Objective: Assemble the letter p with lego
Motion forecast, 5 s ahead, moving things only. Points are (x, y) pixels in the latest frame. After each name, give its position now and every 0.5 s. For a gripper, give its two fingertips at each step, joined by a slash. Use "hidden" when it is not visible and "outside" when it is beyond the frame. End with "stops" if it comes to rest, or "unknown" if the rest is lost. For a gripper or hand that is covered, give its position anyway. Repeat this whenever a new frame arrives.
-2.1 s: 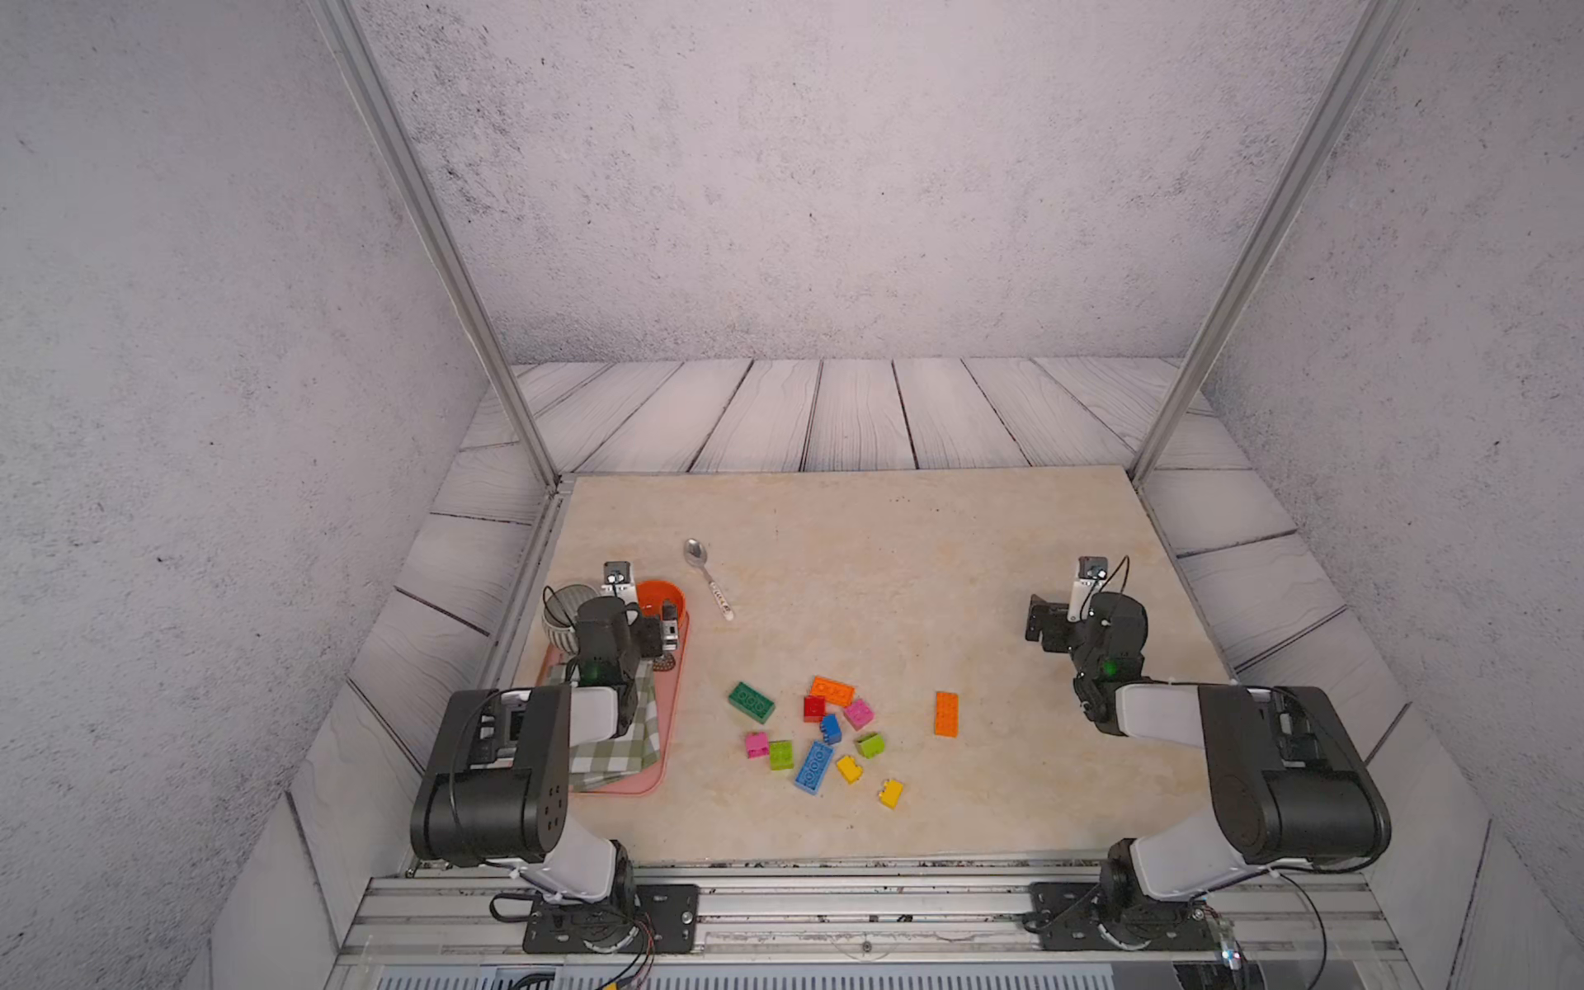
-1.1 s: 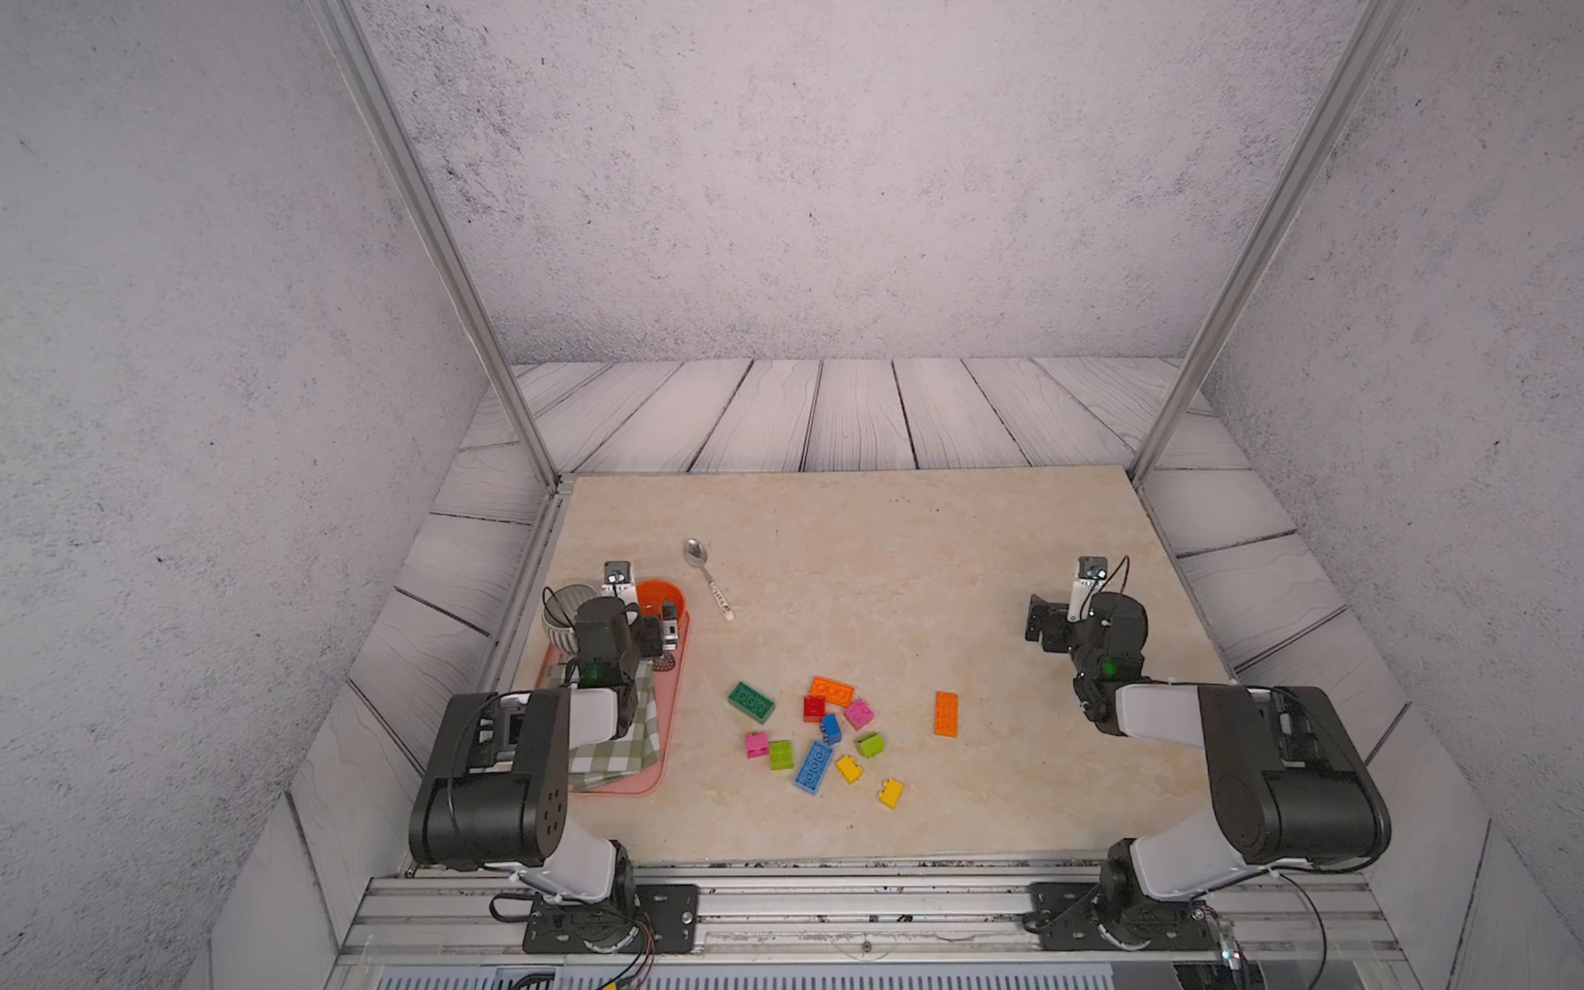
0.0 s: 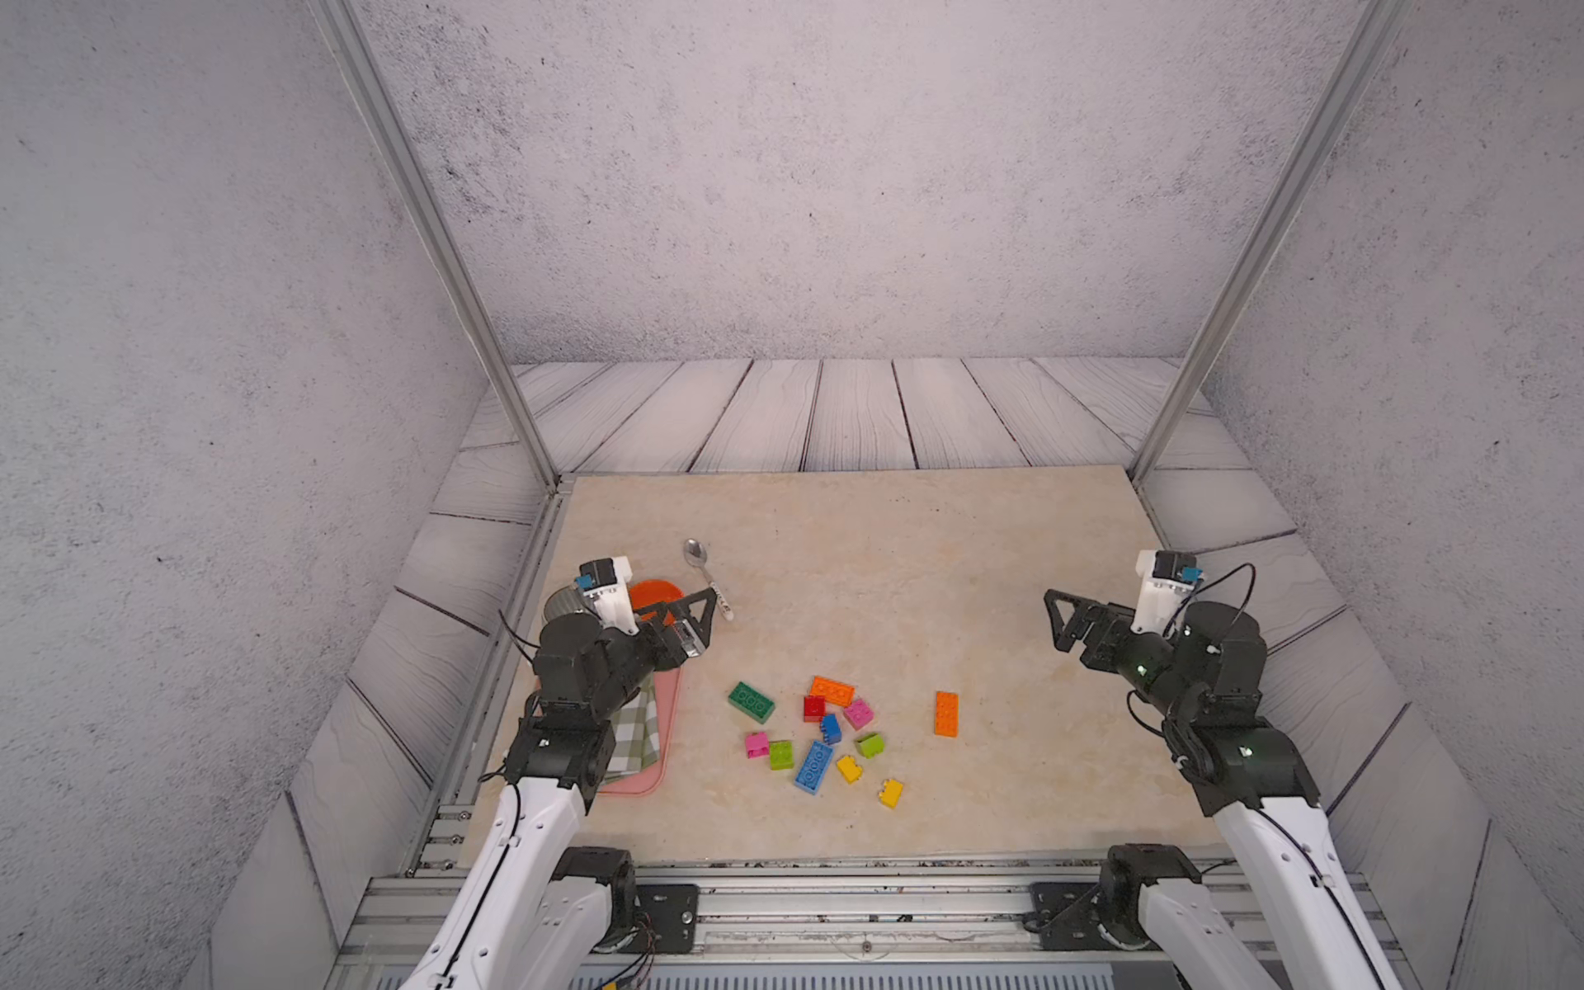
lime green square brick: (869, 745) (869, 745) (869, 745) (869, 745) (869, 745) (869, 745) hidden hidden hidden (926, 772) (920, 765)
pink square brick: (859, 713) (859, 713) (859, 713) (859, 713) (859, 713) (859, 713) (859, 713) (859, 713) (857, 711) (845, 697) (834, 681)
robot's left gripper: (665, 605)/(712, 592) (726, 655)/(766, 636) (757, 668)/(810, 663) (742, 663)/(798, 658) (741, 666)/(797, 661) (740, 670)/(796, 665) (740, 670)/(796, 665) (738, 669)/(795, 664) (727, 668)/(786, 664) stops
robot's right gripper: (1049, 593)/(1105, 608) (1007, 637)/(1054, 656) (948, 658)/(985, 662) (892, 695)/(922, 682) (865, 720)/(890, 701) (859, 733)/(889, 710) (855, 754)/(888, 730) (867, 743)/(885, 730) (922, 772)/(939, 755) (926, 783)/(942, 766) (890, 769)/(921, 735)

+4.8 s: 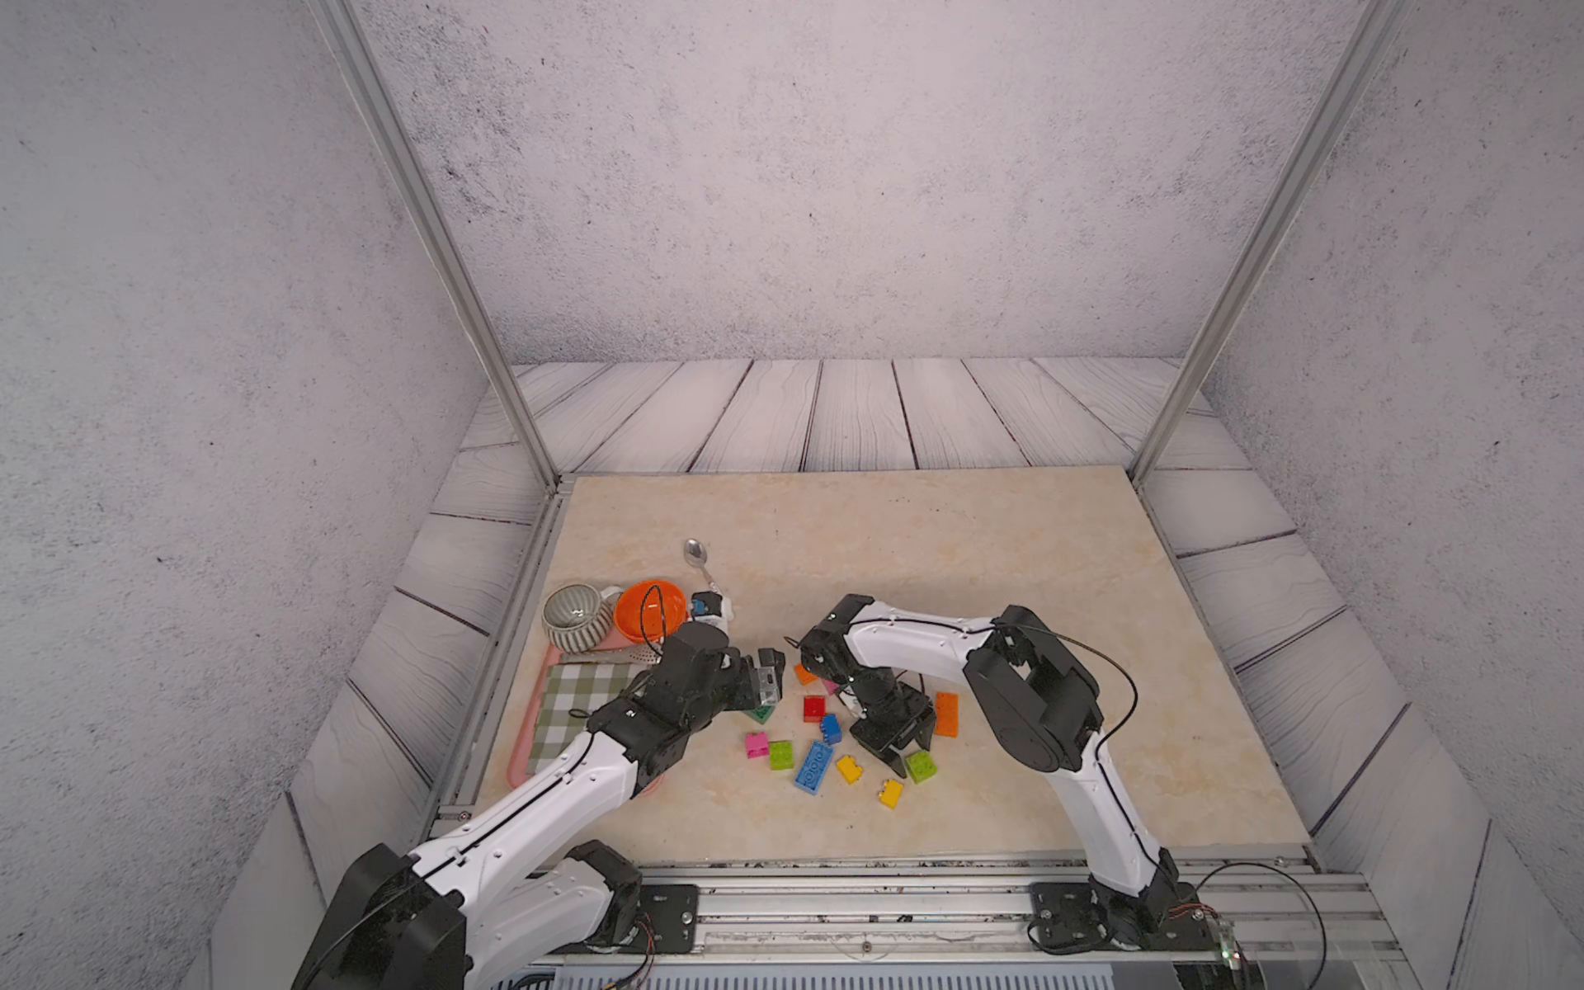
lime green square brick: (921, 765) (918, 765) (918, 765) hidden hidden (881, 735) stops
robot's right gripper: (903, 774)/(926, 749) (877, 754)/(925, 711) (894, 747)/(937, 728) (901, 771)/(933, 755) (886, 750)/(904, 735) (852, 743)/(896, 697) (827, 680)/(876, 644) (819, 679)/(848, 660) (819, 681)/(845, 667) (823, 685)/(843, 673) (847, 679)/(865, 668)

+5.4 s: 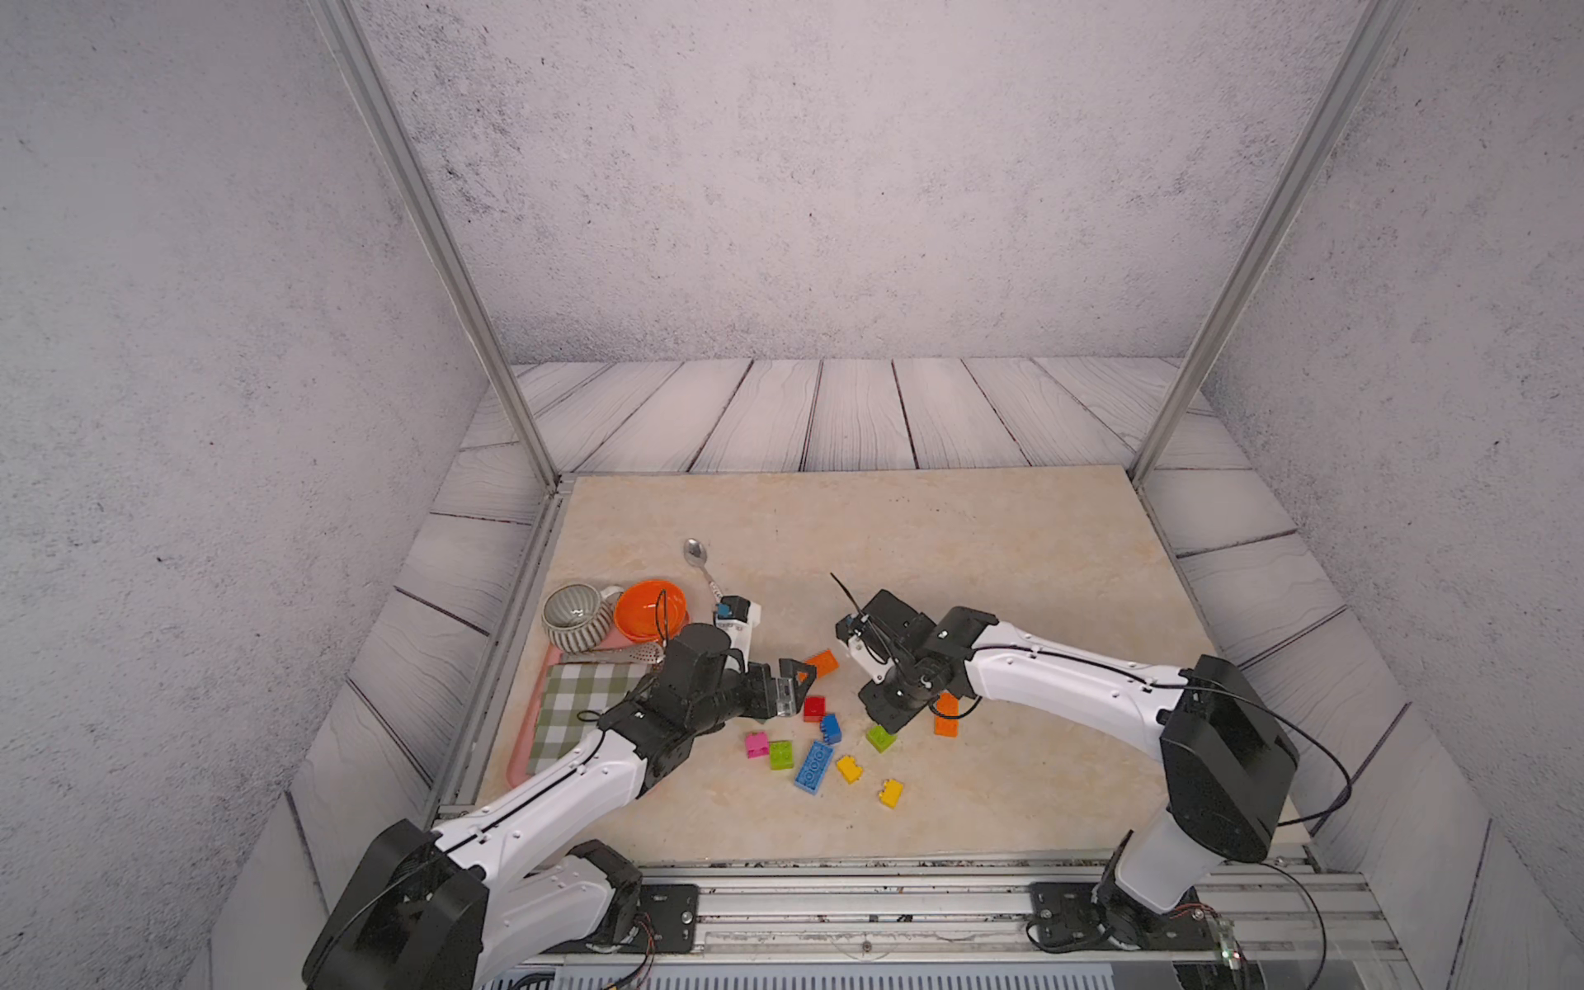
robot's left gripper: (763, 668)/(814, 671) (761, 660)/(812, 664) (760, 660)/(811, 663) (760, 660)/(811, 663) (760, 660)/(811, 663) (760, 659)/(811, 663) (759, 658)/(811, 663) (759, 657)/(811, 662) (754, 657)/(806, 661) (738, 653)/(793, 654) (701, 671)/(761, 651)
robot's right gripper: (872, 714)/(888, 700) (874, 736)/(889, 721) (874, 737)/(889, 722) (872, 736)/(886, 721) (874, 741)/(887, 725) (873, 744)/(886, 728) (870, 746)/(884, 730) (865, 744)/(879, 729) (861, 740)/(874, 723) (872, 753)/(899, 719) (867, 722)/(910, 688)

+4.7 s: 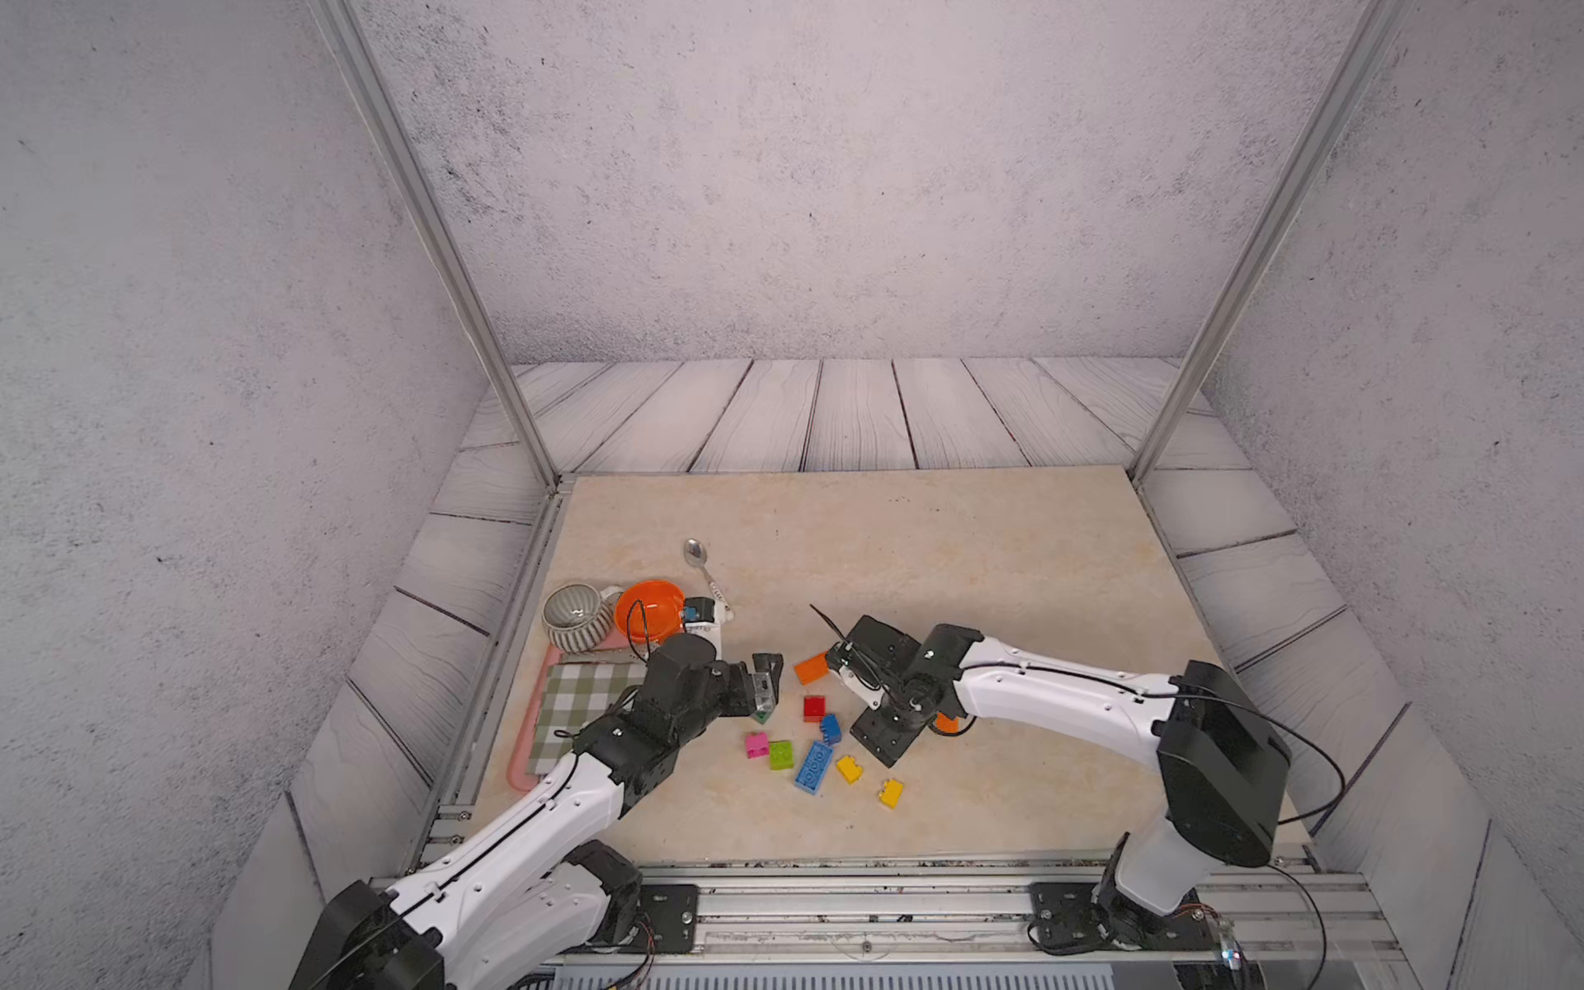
dark green long brick: (750, 703) (753, 700) (755, 698) (757, 695) (750, 705) (752, 703) (765, 683) (813, 637) (860, 617) (870, 632) (871, 634)
robot's left gripper: (722, 662)/(779, 658) (699, 687)/(756, 656) (706, 715)/(750, 685) (721, 715)/(759, 685) (723, 703)/(762, 669) (730, 704)/(755, 683) (740, 699)/(756, 685) (805, 615)/(815, 605) (857, 586)/(857, 582) (864, 598)/(863, 596) (866, 600)/(865, 598)
robot's right gripper: (870, 745)/(901, 708) (869, 724)/(920, 692) (890, 715)/(939, 687) (886, 730)/(931, 701) (885, 733)/(931, 703) (885, 735)/(927, 708) (883, 739)/(927, 710) (876, 679)/(904, 673) (870, 643)/(880, 646) (864, 623)/(867, 626) (859, 623)/(861, 625)

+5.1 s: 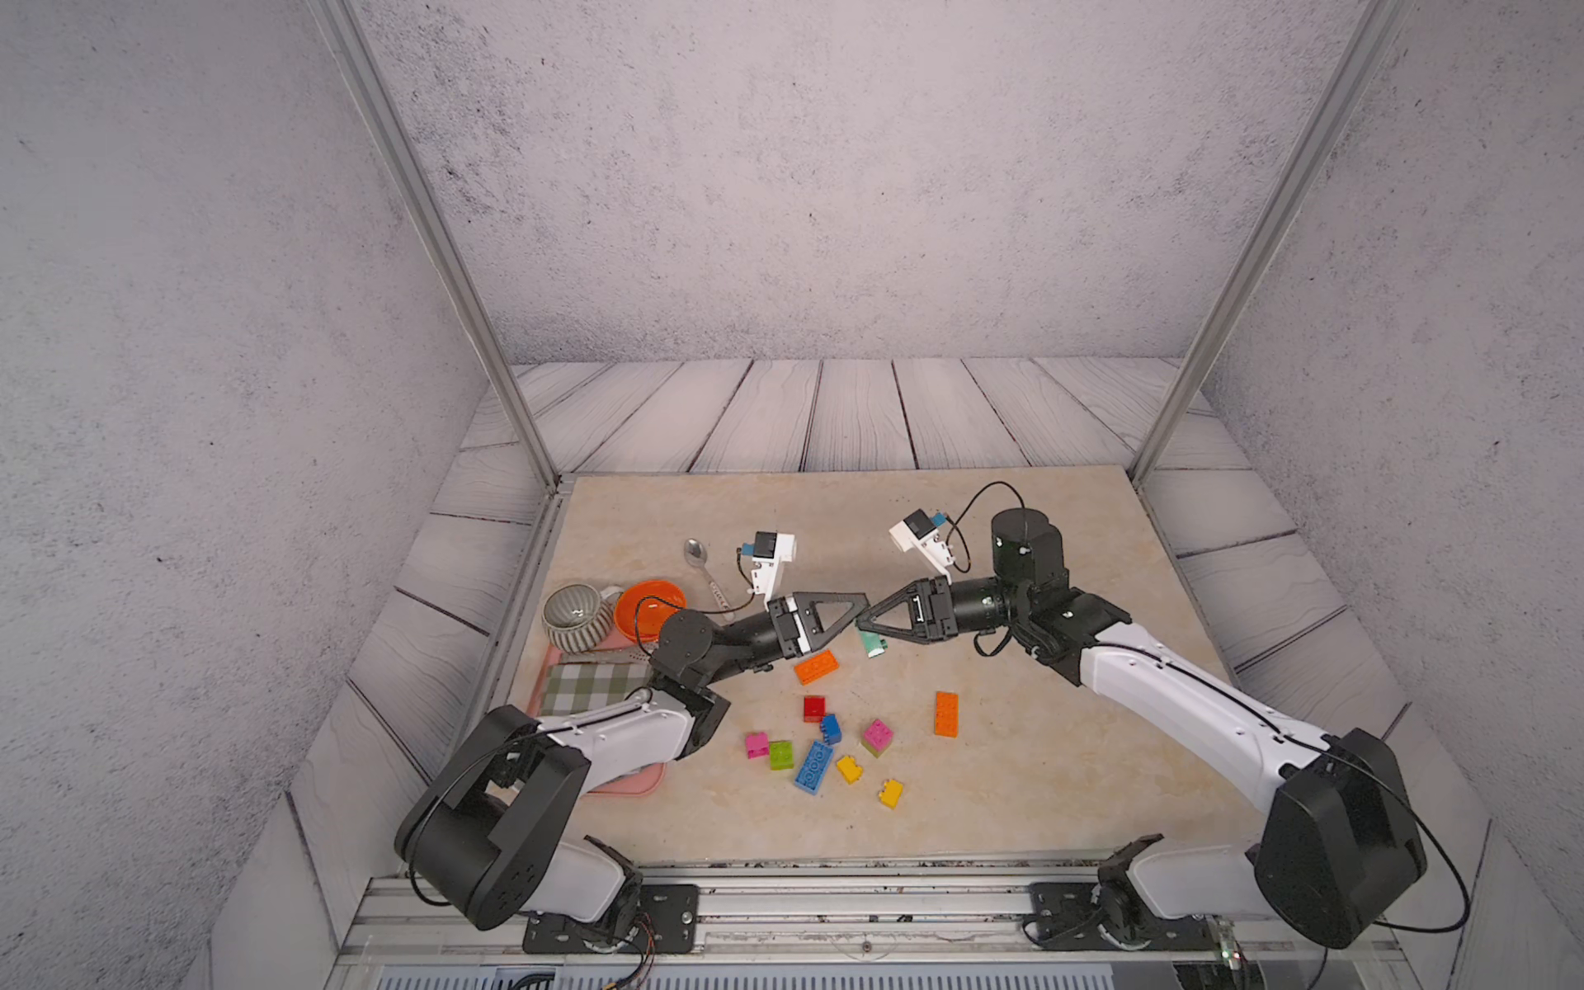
dark green long brick: (871, 634) (876, 643) hidden hidden hidden hidden hidden hidden hidden hidden (894, 742)
robot's left gripper: (866, 599)/(865, 598) (837, 604)/(854, 595) (747, 646)/(792, 628) (709, 654)/(760, 634) stops
robot's right gripper: (859, 622)/(860, 624) (865, 641)/(872, 639) (878, 725)/(893, 710) (882, 730)/(896, 713) (875, 731)/(889, 715) (878, 736)/(892, 721) (878, 738)/(893, 723) stops

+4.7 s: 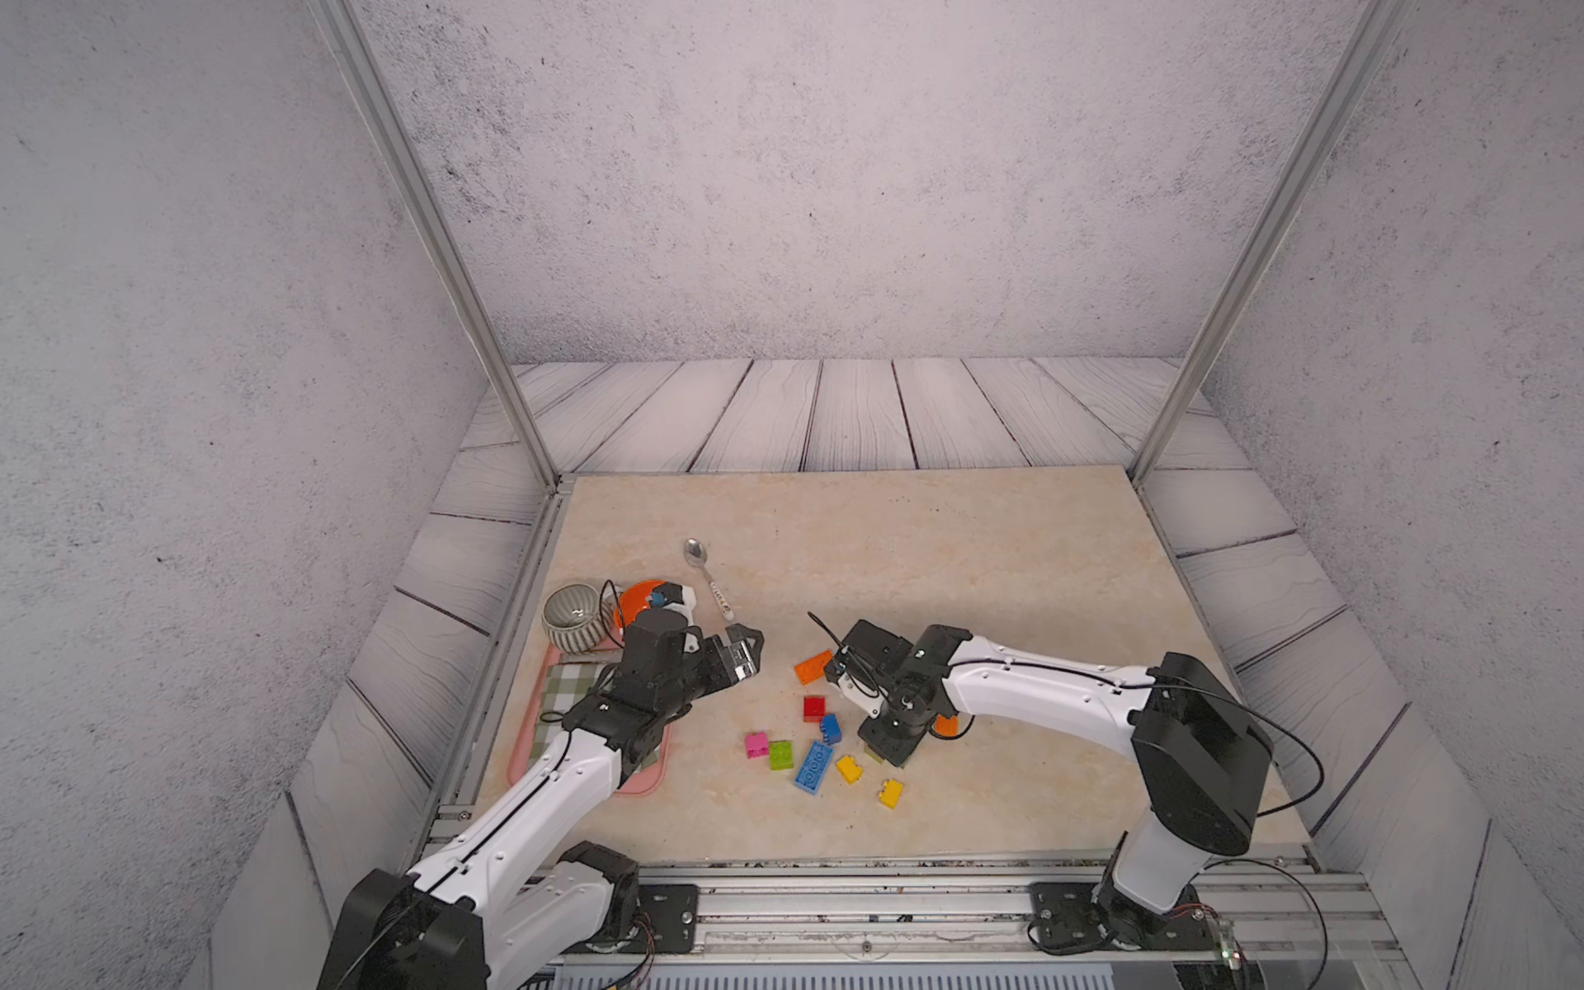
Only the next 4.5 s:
robot's left gripper: (709, 656)/(760, 636) (709, 657)/(760, 637) (709, 657)/(760, 637) (704, 676)/(757, 655) (709, 740)/(771, 733) (728, 742)/(770, 741) (741, 750)/(762, 749) (748, 710)/(769, 707) (742, 695)/(763, 693) (721, 722)/(760, 714)
robot's right gripper: (882, 750)/(895, 733) (883, 748)/(897, 729) (889, 758)/(907, 732) (866, 743)/(903, 699) (880, 705)/(932, 676) (896, 702)/(948, 678) stops

